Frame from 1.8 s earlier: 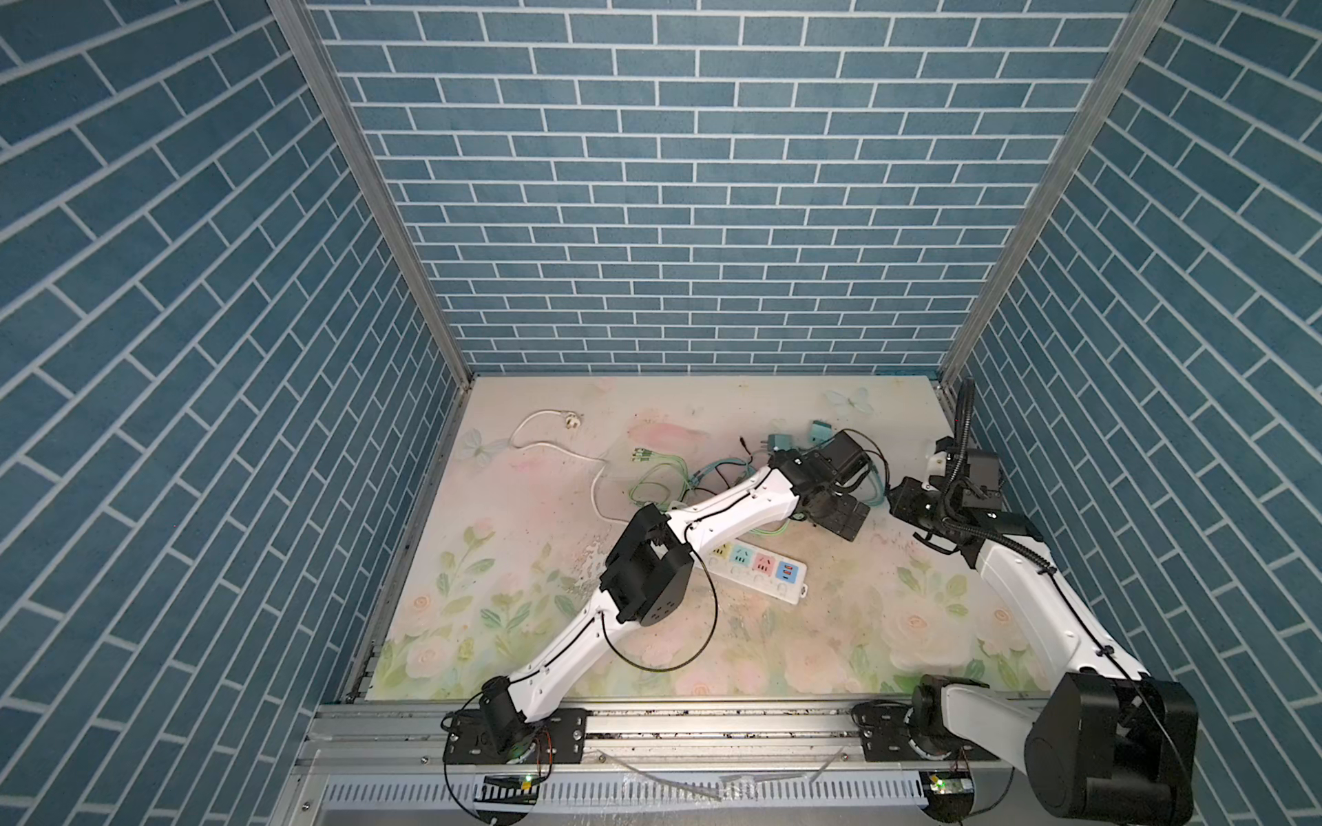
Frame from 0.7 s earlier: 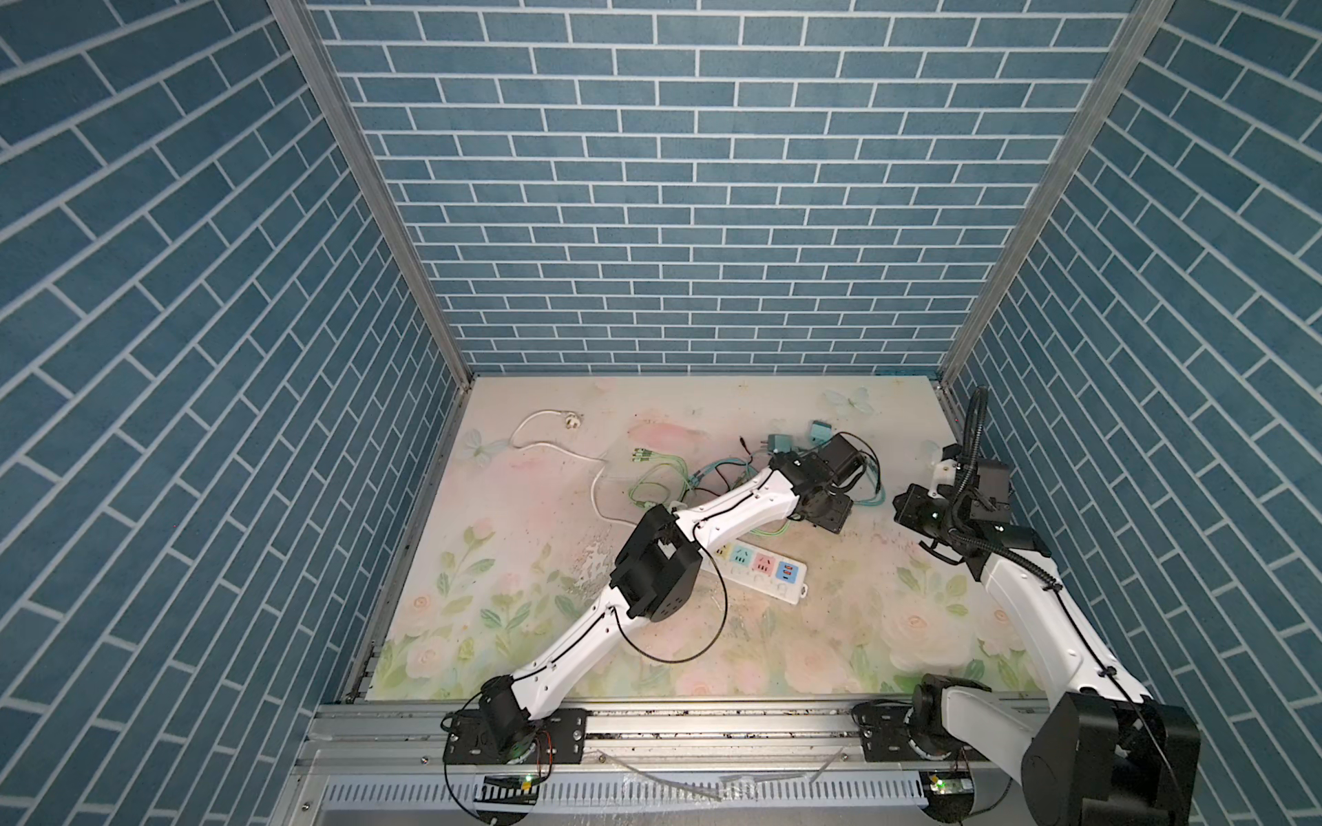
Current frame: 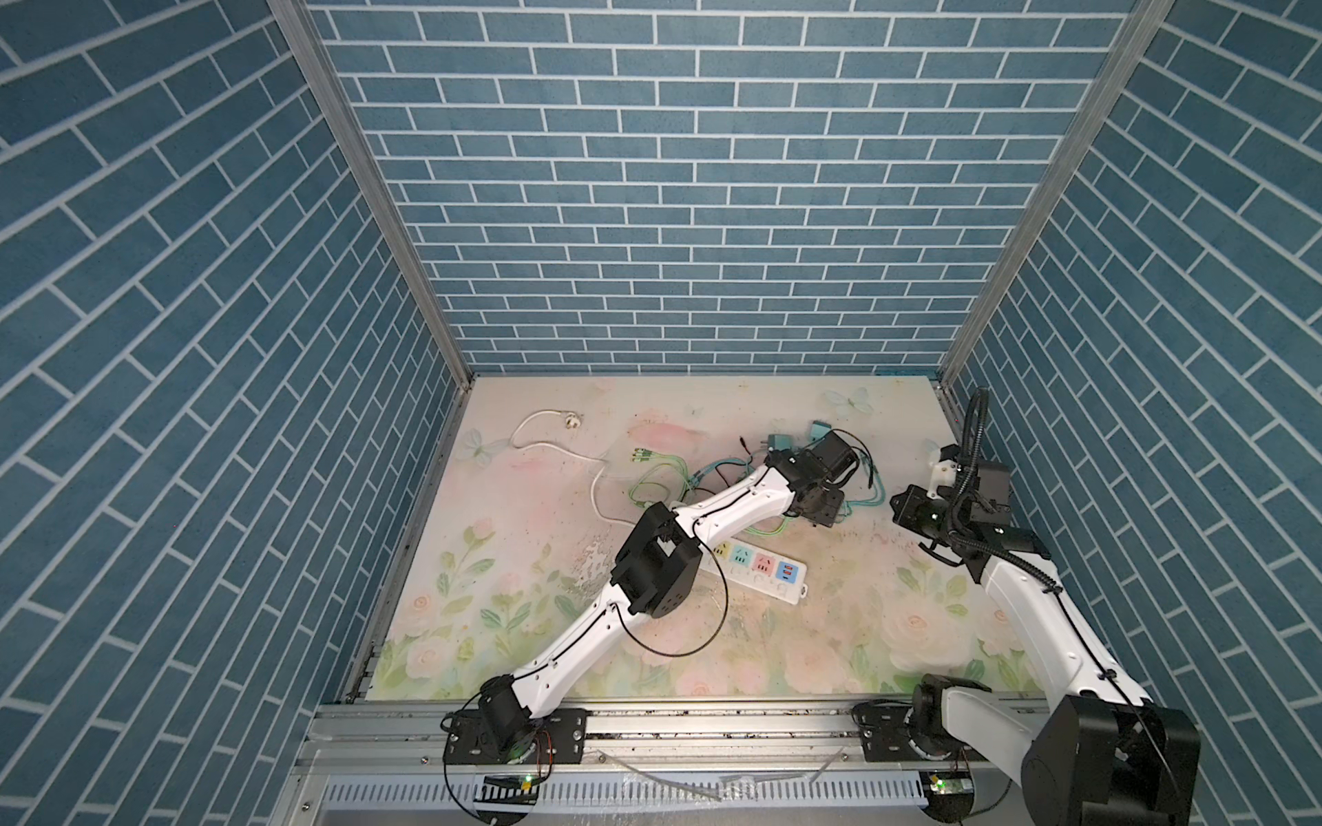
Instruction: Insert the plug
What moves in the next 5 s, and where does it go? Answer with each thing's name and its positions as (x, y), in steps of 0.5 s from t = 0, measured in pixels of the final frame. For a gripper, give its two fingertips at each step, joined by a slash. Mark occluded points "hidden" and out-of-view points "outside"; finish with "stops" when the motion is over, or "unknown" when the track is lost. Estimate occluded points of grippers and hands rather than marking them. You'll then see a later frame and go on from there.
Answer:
light green plug: hidden hidden hidden hidden (746, 504) (760, 497) (768, 502) (802, 535) (851, 566) stops
robot's left gripper: (807, 501)/(831, 511) (808, 504)/(828, 512) (804, 508)/(817, 514) (790, 489)/(803, 496) (740, 487)/(752, 495) (757, 498)/(767, 509) (758, 490)/(768, 500) (770, 490)/(777, 498) (759, 506)/(772, 519) (775, 519)/(800, 531) (813, 551)/(845, 562)
robot's right gripper: (893, 500)/(899, 503) (892, 501)/(898, 503) (889, 500)/(895, 503) (862, 489)/(868, 492) (810, 474)/(817, 476) (782, 476)/(788, 476) (785, 495)/(791, 492) (782, 500)/(787, 496) (820, 503)/(829, 505) (856, 538)/(869, 544) (888, 536)/(905, 545)

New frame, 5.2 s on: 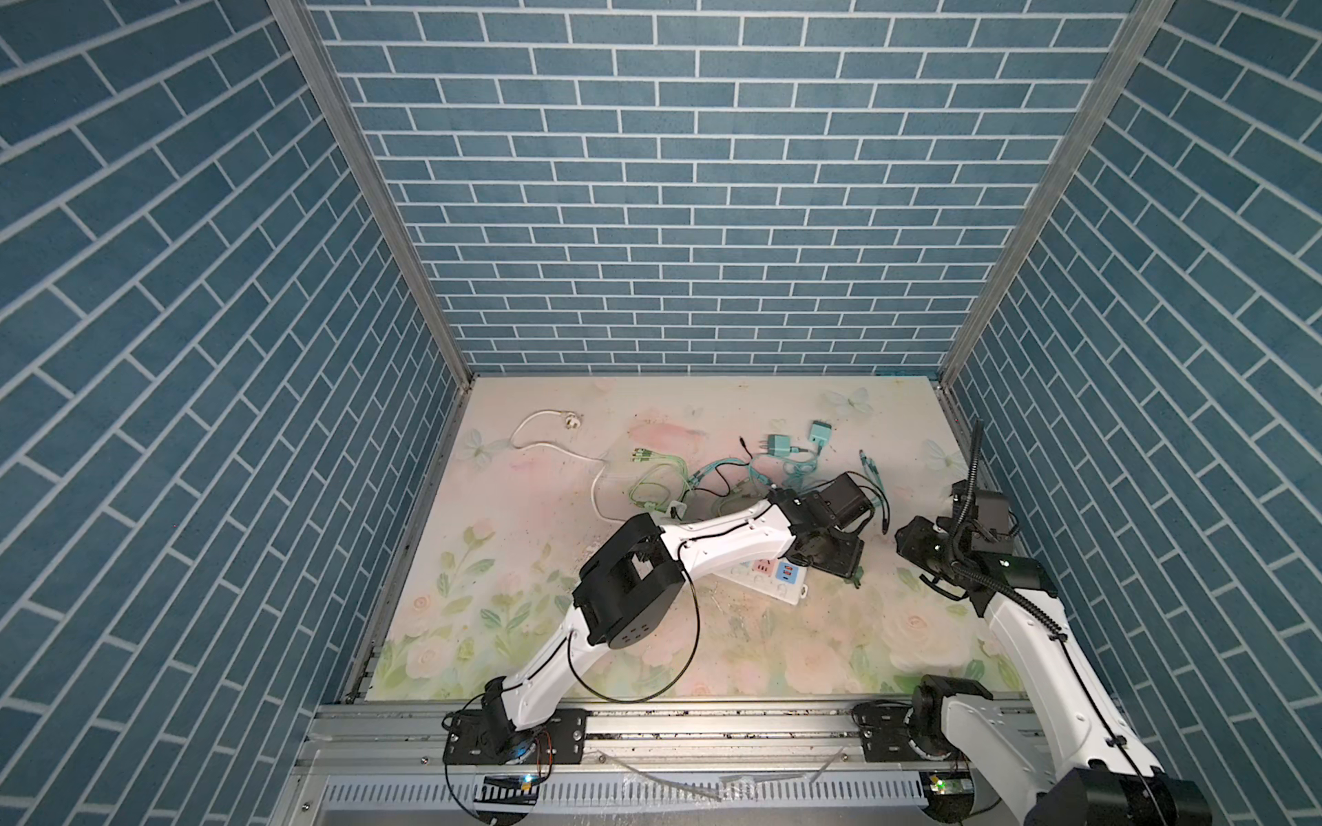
robot's left gripper: (823, 555)/(855, 565) (839, 566)/(870, 575) (827, 571)/(855, 579) (798, 563)/(825, 570) (810, 557)/(836, 564) (816, 553)/(842, 561) (809, 555)/(832, 563) (805, 555)/(826, 562) (806, 556)/(824, 562) (810, 555)/(824, 560) (800, 541)/(813, 549)
robot's right gripper: (899, 534)/(915, 544) (905, 527)/(919, 538) (900, 523)/(913, 533) (896, 520)/(909, 530) (895, 519)/(908, 528) (894, 518)/(907, 527) (894, 518)/(906, 526) (893, 517)/(906, 526) (893, 516)/(906, 525) (890, 516)/(902, 524) (883, 511)/(894, 518)

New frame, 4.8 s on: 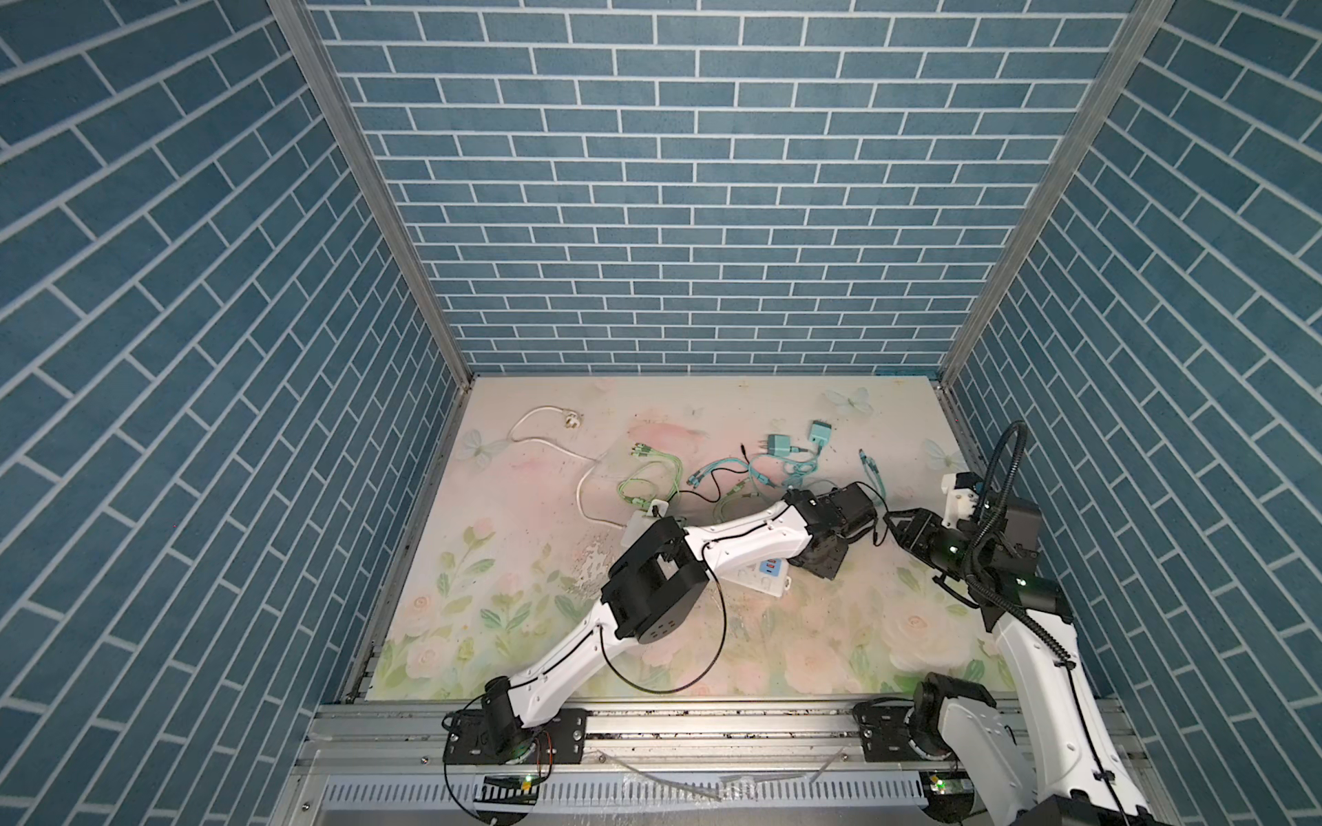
light green plug: hidden hidden (787, 512) (775, 503) (768, 497) (766, 493) (768, 489) (774, 489) stops
robot's left gripper: (807, 554)/(820, 561) (779, 512)/(792, 519) (772, 525)/(782, 533) (762, 509)/(769, 517) (762, 511)/(769, 519) (761, 507)/(768, 515) (766, 502)/(772, 511) (771, 498)/(778, 506) (777, 502)/(782, 511) (768, 494)/(779, 507) (756, 485)/(772, 499)
robot's right gripper: (887, 515)/(899, 524) (867, 505)/(876, 511) (809, 518)/(817, 518) (784, 525)/(791, 521) (777, 513)/(783, 508) (771, 507)/(776, 500) (771, 494)/(775, 486) stops

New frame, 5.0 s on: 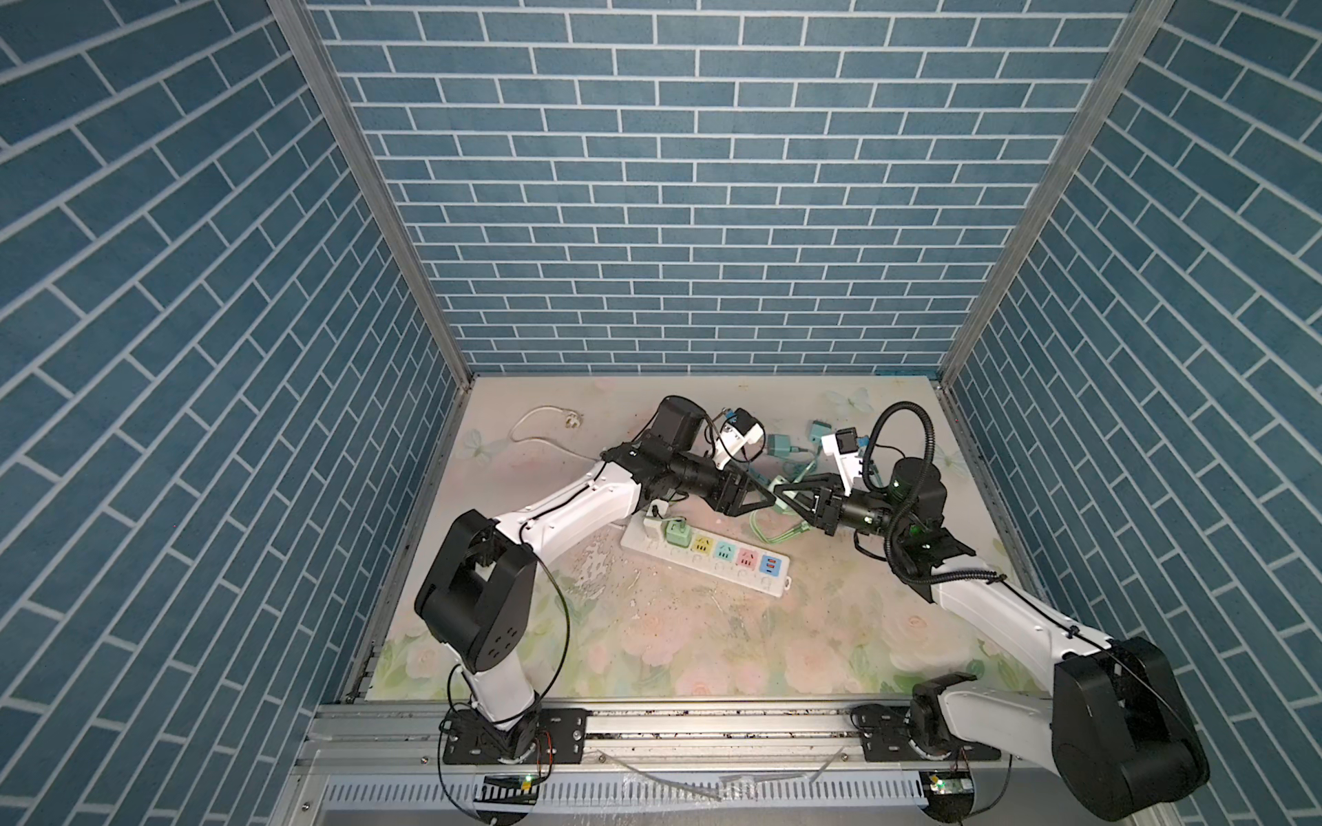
light green plug: (781, 489) (763, 479) (745, 461) (724, 499) (702, 535) stops
robot's left gripper: (756, 485)/(772, 499) (696, 469)/(720, 479) (656, 481)/(684, 490) (644, 493)/(674, 500) (642, 497)/(672, 504) (644, 497)/(673, 504) stops
robot's right gripper: (775, 488)/(779, 483) (759, 491)/(764, 487) (742, 431)/(748, 428) (705, 512)/(712, 505) (698, 537)/(705, 527) (695, 530)/(701, 520) (693, 537)/(699, 526) stops

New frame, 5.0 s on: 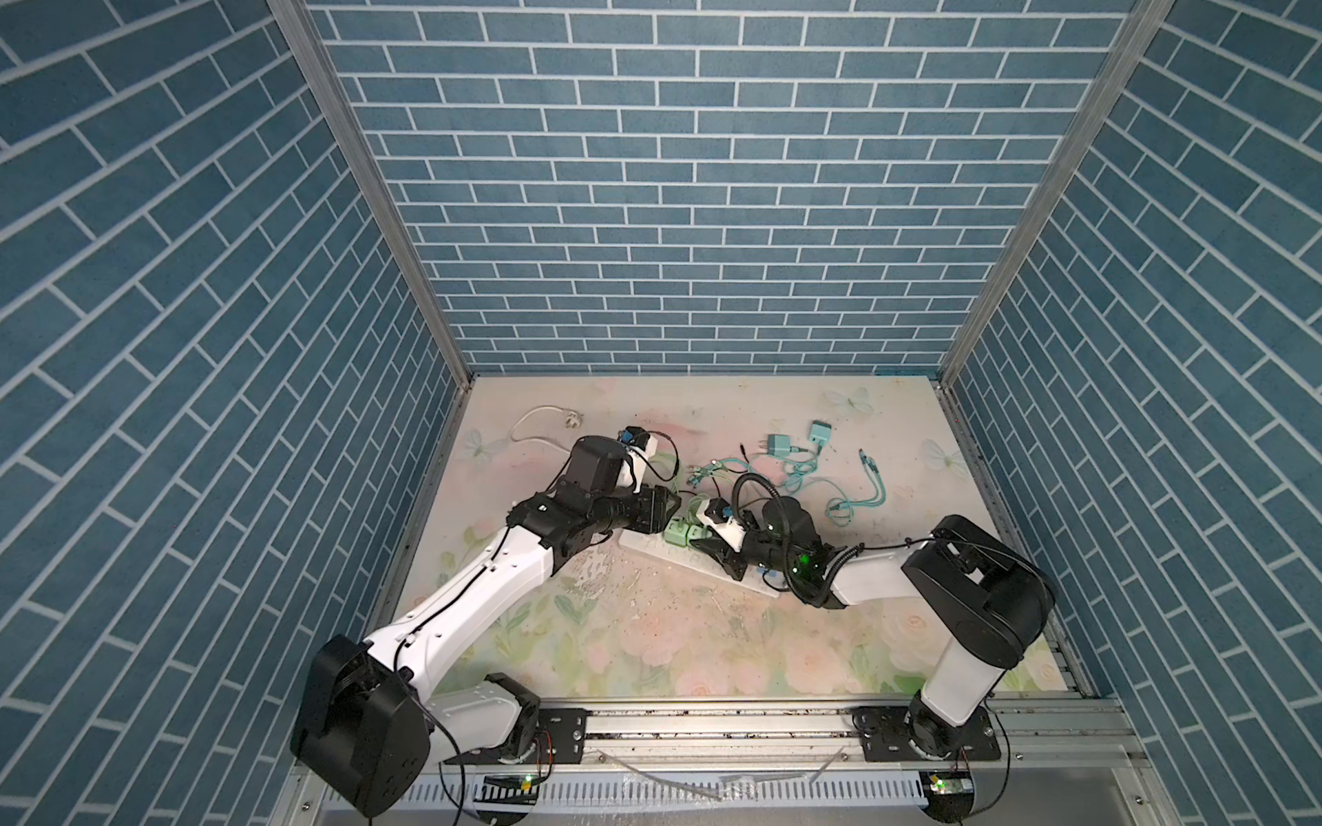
white power strip: (700, 553) (698, 553) (680, 551) (667, 553) (657, 554) stops
light green plug: (698, 535) (694, 537) (673, 535) (659, 536) (647, 539) (649, 546) (652, 547) (653, 547) (653, 547) (653, 547) hidden
robot's left gripper: (654, 497)/(680, 502) (652, 495)/(681, 500) (615, 486)/(659, 491) (575, 486)/(629, 486) (581, 489)/(633, 488) (587, 488)/(638, 487) (594, 480)/(644, 478) (598, 460)/(650, 462) (677, 438)/(724, 448) (741, 431)/(782, 442) (760, 430)/(799, 435)
robot's right gripper: (691, 542)/(697, 530) (689, 547)/(694, 535) (670, 545)/(676, 533) (642, 547)/(647, 535) (642, 549)/(647, 536) (648, 567)/(655, 548) (667, 580)/(674, 560) (712, 558)/(724, 538) (807, 476)/(829, 477) (834, 467)/(851, 475) (839, 455)/(855, 463)

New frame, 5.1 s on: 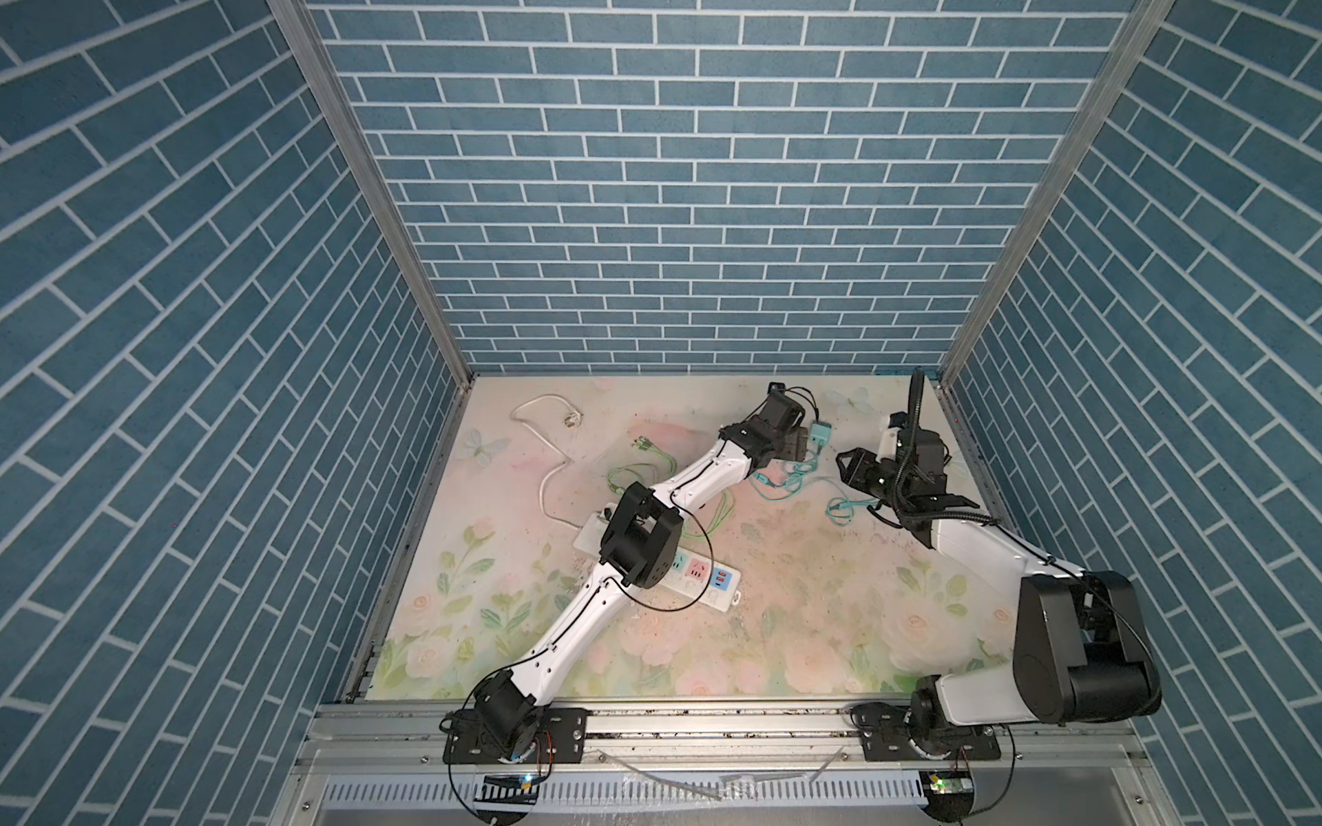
robot's left gripper: (762, 433)/(800, 438) (760, 435)/(793, 435) (759, 445)/(788, 444) (747, 451)/(775, 451) (718, 472)/(748, 474) (729, 443)/(758, 446) (723, 436)/(749, 436) (725, 450)/(749, 452) (726, 485)/(750, 490) (727, 470)/(756, 477) (737, 456)/(764, 468)
robot's right gripper: (839, 457)/(855, 465) (842, 463)/(858, 470) (850, 458)/(866, 464) (842, 469)/(857, 475) (834, 486)/(849, 492) (831, 487)/(846, 493) (829, 493)/(844, 499) stops

